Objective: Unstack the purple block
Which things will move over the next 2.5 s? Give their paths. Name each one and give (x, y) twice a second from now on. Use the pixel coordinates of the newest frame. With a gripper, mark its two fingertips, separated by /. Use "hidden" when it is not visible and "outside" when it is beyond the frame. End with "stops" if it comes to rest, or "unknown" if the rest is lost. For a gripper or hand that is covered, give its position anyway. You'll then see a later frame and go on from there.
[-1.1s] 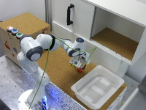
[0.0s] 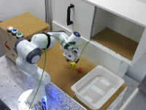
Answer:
gripper: (69, 56)/(69, 56) (68, 56)/(68, 56) (71, 56)/(67, 54) (72, 57)/(65, 53) (71, 54)/(64, 52) (71, 55)/(63, 55)

